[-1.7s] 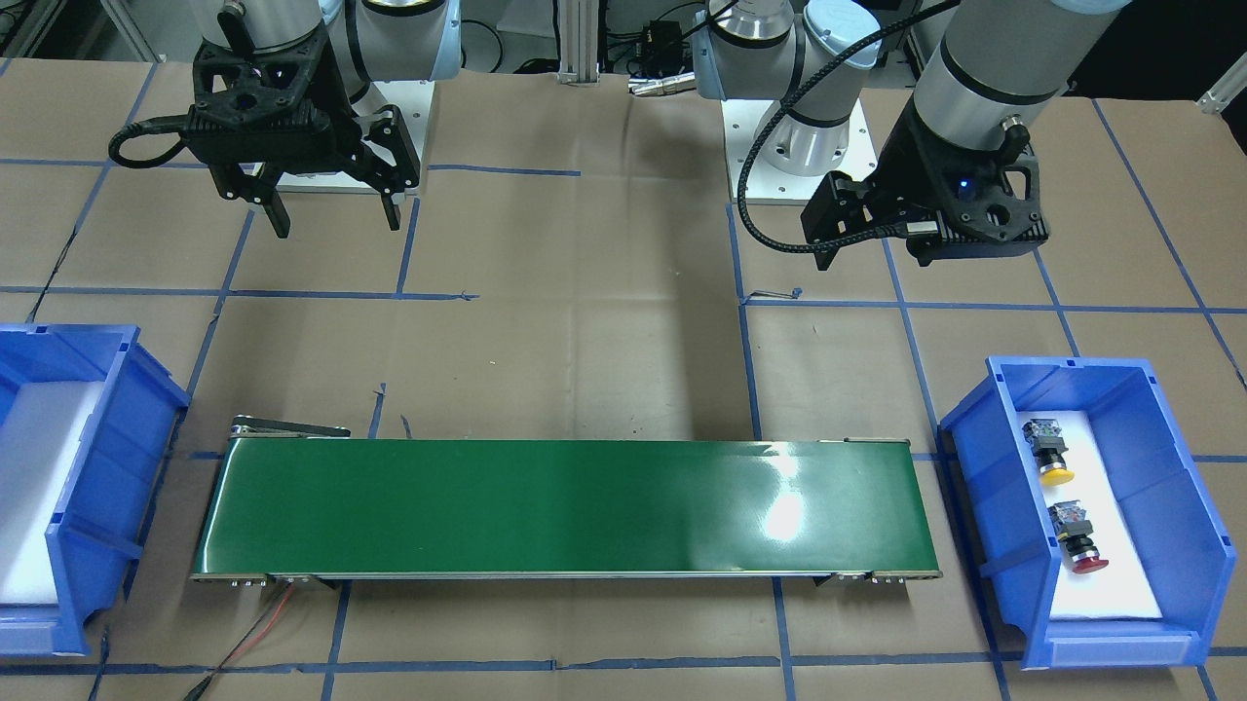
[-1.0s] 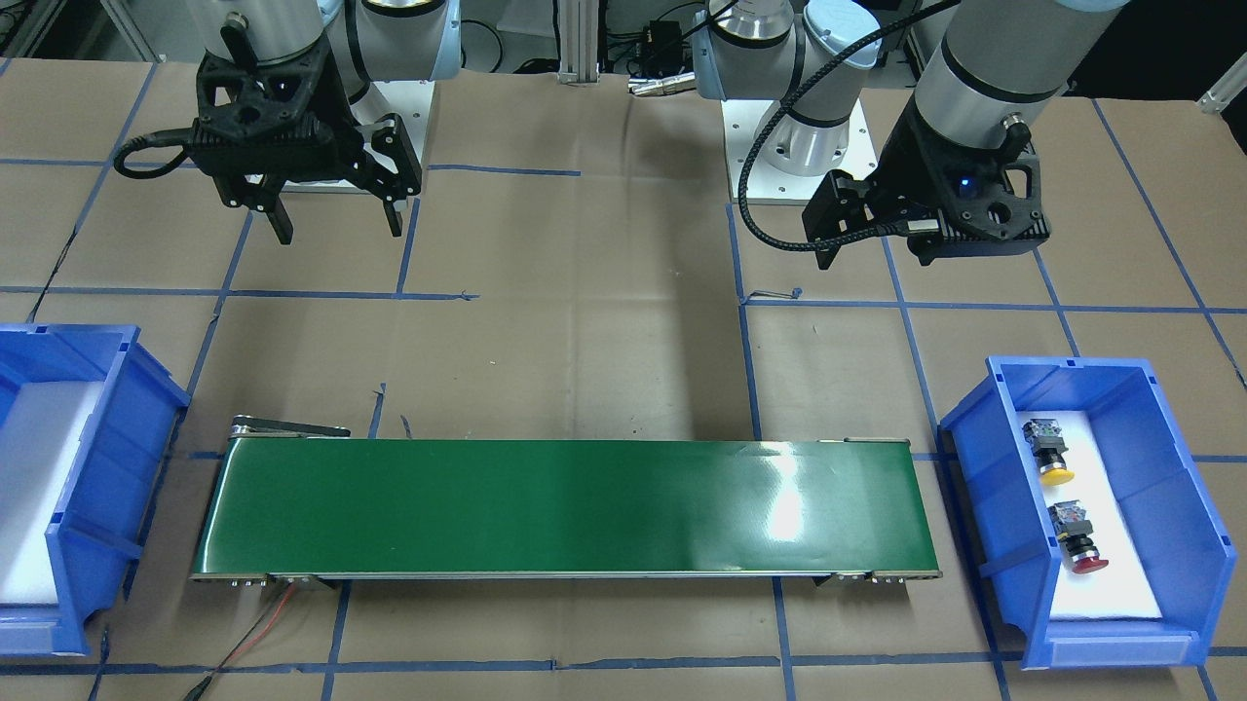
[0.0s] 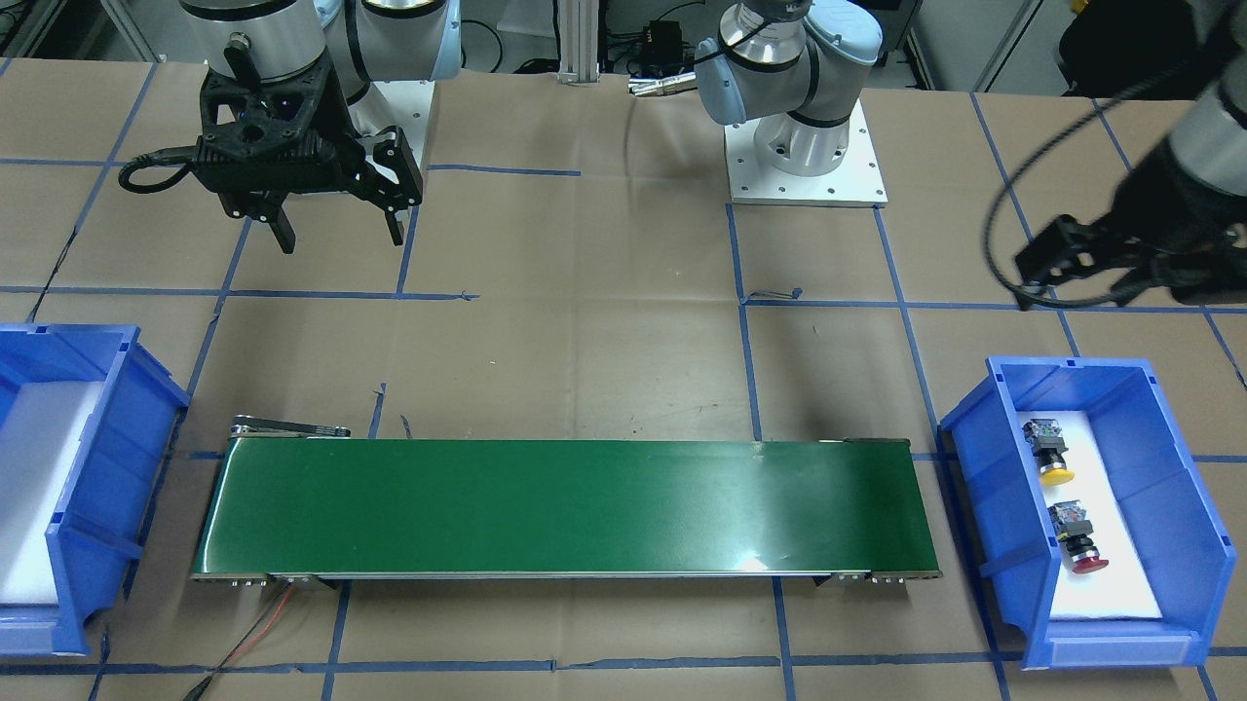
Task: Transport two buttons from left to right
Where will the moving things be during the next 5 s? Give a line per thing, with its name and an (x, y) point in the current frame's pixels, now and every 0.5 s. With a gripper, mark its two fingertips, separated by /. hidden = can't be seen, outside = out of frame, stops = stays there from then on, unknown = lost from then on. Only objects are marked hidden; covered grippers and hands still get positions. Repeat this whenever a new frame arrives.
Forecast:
yellow push button: (1048, 452) (1048, 452) (1048, 452) (1048, 452) (1048, 452) (1048, 452) (1065, 438) (1072, 426) (1070, 418) (1042, 421) (949, 451)
robot's left gripper: (1108, 300)/(1020, 304) (1195, 345)/(1112, 347) (1172, 419)/(1096, 419) (1128, 449)/(1059, 450) (1083, 449)/(1018, 450) (1065, 454)/(1017, 455) (1063, 452)/(1036, 452) (1141, 405)/(1110, 405) (1172, 392)/(1138, 392) (1041, 421)/(1006, 424) (889, 455)/(856, 461)

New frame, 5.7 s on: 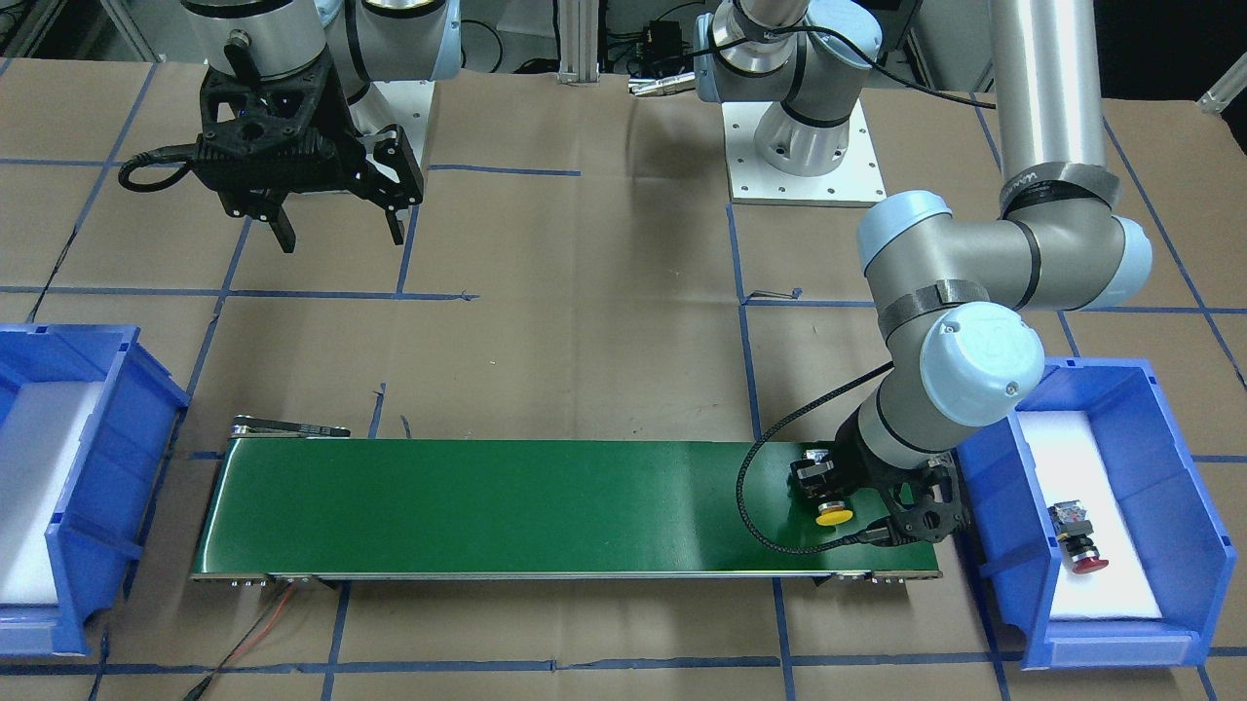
yellow push button: (824, 491) (806, 492) (787, 494) (768, 495) (748, 495) (729, 495) (709, 495) (689, 495) (669, 495) (649, 495) (628, 495)
red push button: (1078, 537) (1078, 537) (1078, 537) (1078, 537) (1078, 537) (1078, 537) (1078, 537) (1078, 537) (1086, 536) (1097, 534) (1134, 474)
robot's left gripper: (841, 487)/(811, 494) (880, 486)/(811, 501) (938, 453)/(855, 471) (1054, 456)/(969, 468) (1180, 448)/(1097, 452) (1177, 472)/(1100, 475) (1145, 506)/(1073, 510) (1122, 530)/(1054, 533) (1103, 536)/(1054, 538) (1101, 535)/(1072, 536) (1150, 475)/(1119, 476)

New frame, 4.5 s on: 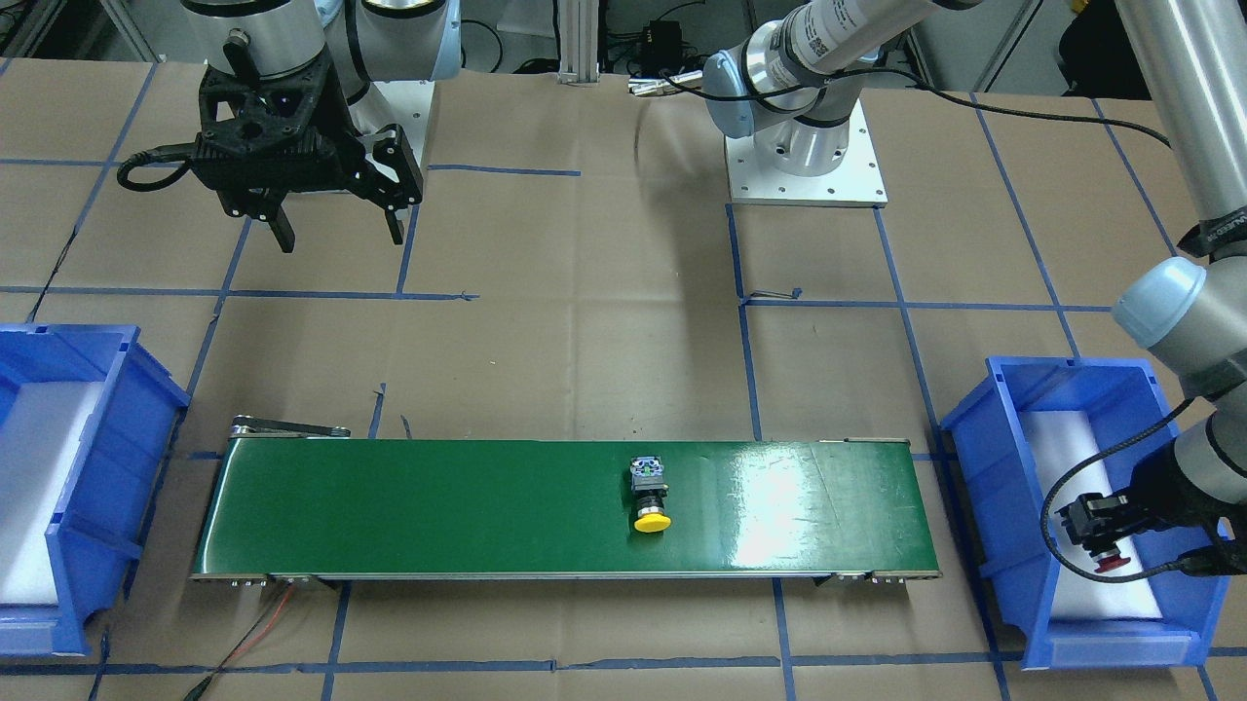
yellow push button: (649, 495) (627, 495) (607, 495) (587, 495) (566, 495) (546, 495) (526, 495) (506, 495) (486, 495) (466, 495) (446, 495)
red push button: (1097, 534) (1134, 473) (1083, 453) (956, 467) (887, 484) (848, 497) (837, 500) (826, 503) (812, 504) (793, 504) (773, 504)
robot's left gripper: (1102, 535)/(1073, 536) (1151, 474)/(1119, 475) (1116, 452)/(1083, 452) (969, 465)/(934, 464) (877, 482)/(844, 480) (863, 496)/(832, 493) (864, 499)/(832, 495) (909, 503)/(833, 496) (946, 445)/(858, 438) (945, 315)/(854, 312) (923, 264)/(838, 264)
robot's right gripper: (397, 240)/(297, 247) (397, 240)/(297, 247) (398, 241)/(298, 248) (398, 244)/(298, 251) (398, 244)/(298, 251) (395, 246)/(295, 253) (402, 270)/(305, 277) (405, 275)/(309, 283) (407, 293)/(311, 301) (405, 340)/(307, 348) (403, 382)/(307, 389)

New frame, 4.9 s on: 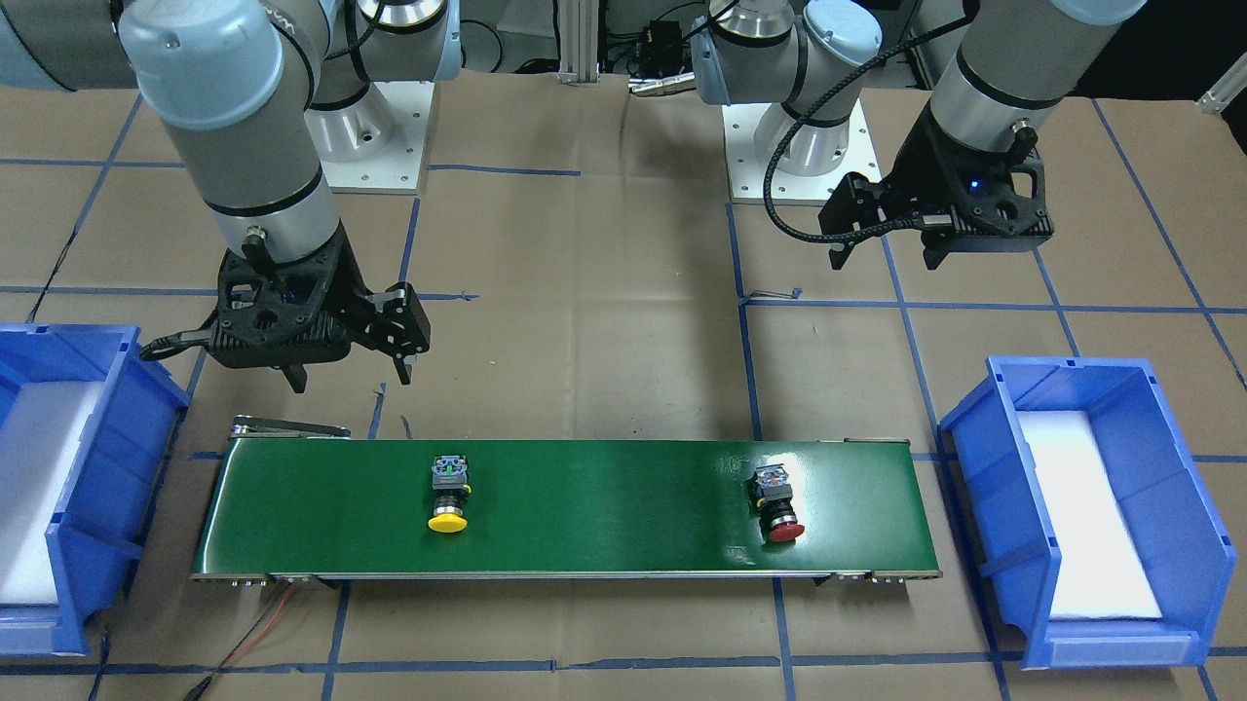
yellow push button: (448, 495) (426, 495) (408, 495) hidden hidden (321, 487) hidden hidden hidden hidden hidden
red push button: (776, 504) (756, 504) (738, 504) (719, 504) (699, 504) (679, 504) (658, 504) (637, 504) (617, 504) (596, 504) (575, 504)
robot's right gripper: (404, 376)/(307, 384) (398, 463)/(301, 470) (413, 499)/(325, 505) (424, 505)/(343, 511) (417, 489)/(361, 494) (345, 483)/(308, 485) (92, 443)/(47, 445) outside (37, 422)/outside (92, 438)/(59, 446) (103, 423)/(69, 431)

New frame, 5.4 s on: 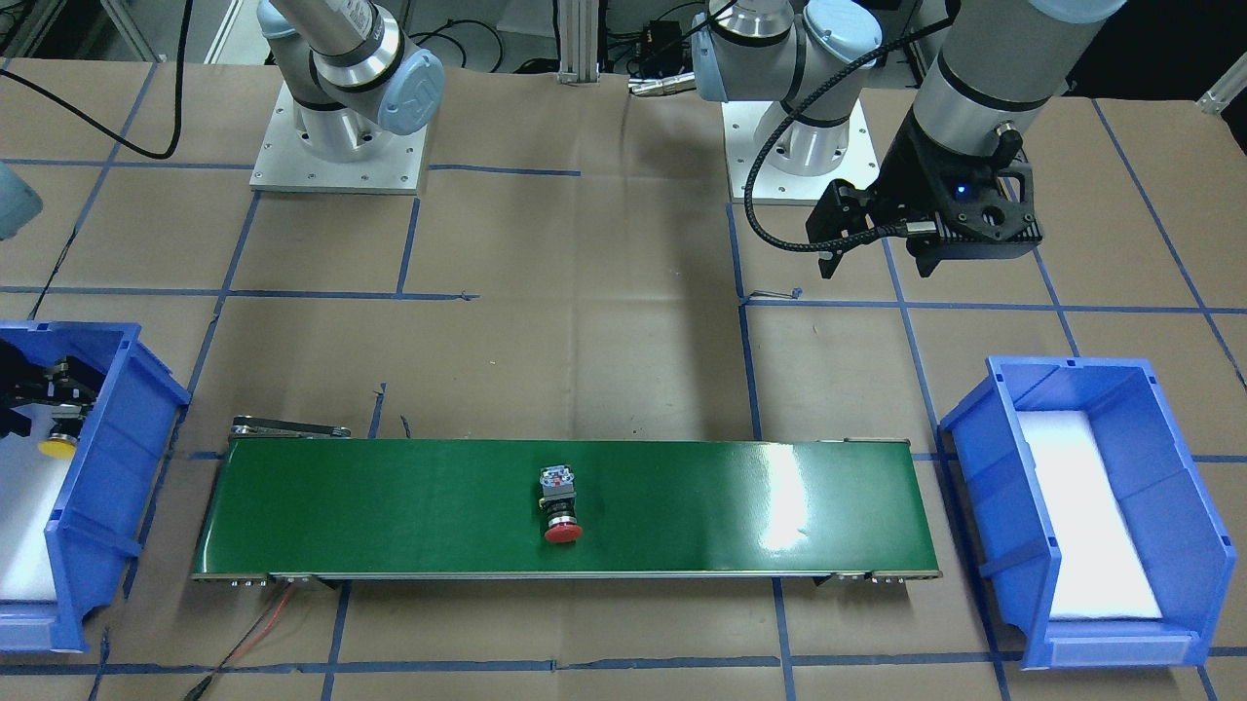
red push button: (559, 504) (537, 504) (514, 504) (492, 504) (472, 504) (451, 505) (430, 505) (408, 506) (369, 493) (268, 475) (96, 465)
robot's right gripper: (101, 414)/(37, 428) (11, 373)/outside (64, 402)/outside (332, 429)/(229, 427) (404, 442)/(308, 437) (413, 443)/(320, 439) (424, 484)/(337, 481) (436, 508)/(357, 506) (420, 499)/(361, 497) (314, 471)/(276, 468) (39, 450)/outside

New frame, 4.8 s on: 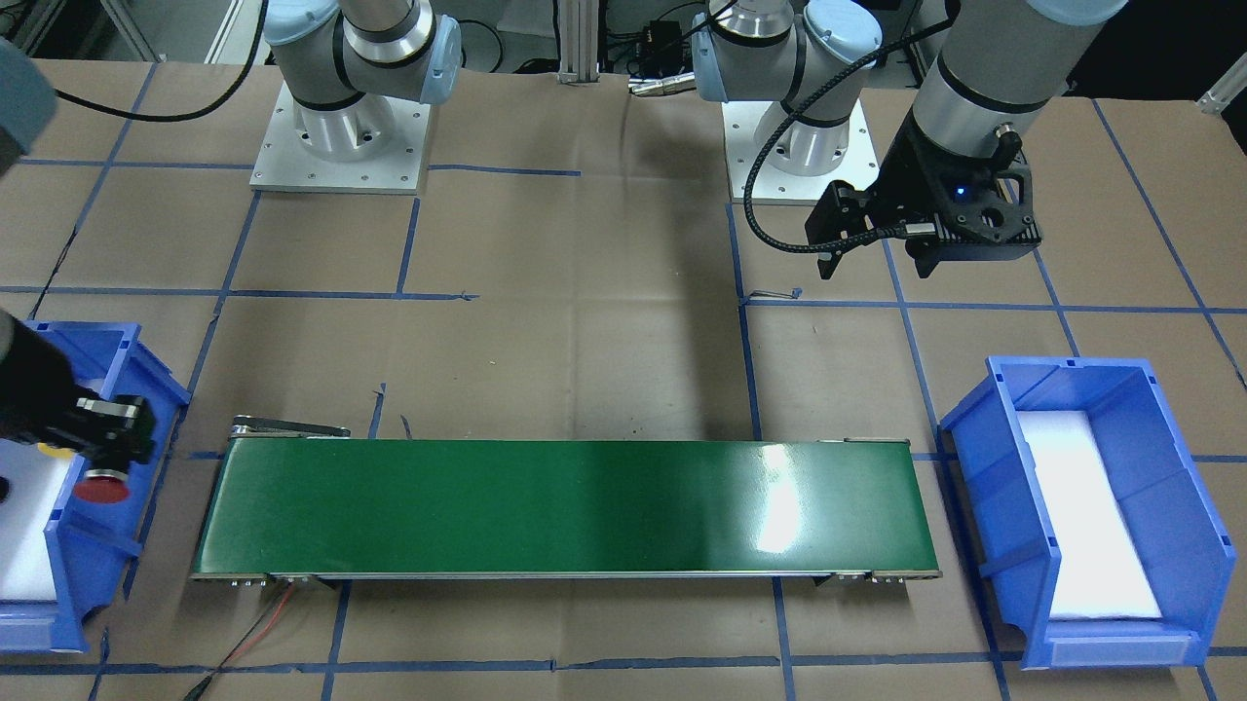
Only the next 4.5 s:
red push button: (111, 458) (73, 476) (35, 494) (1, 511) (15, 520) (23, 526) stops
robot's right gripper: (149, 454)/(106, 451) outside outside (22, 504)/outside (50, 514)/(15, 515) (43, 528)/outside outside (52, 395)/outside (327, 296)/(208, 299) (379, 253)/(265, 257)

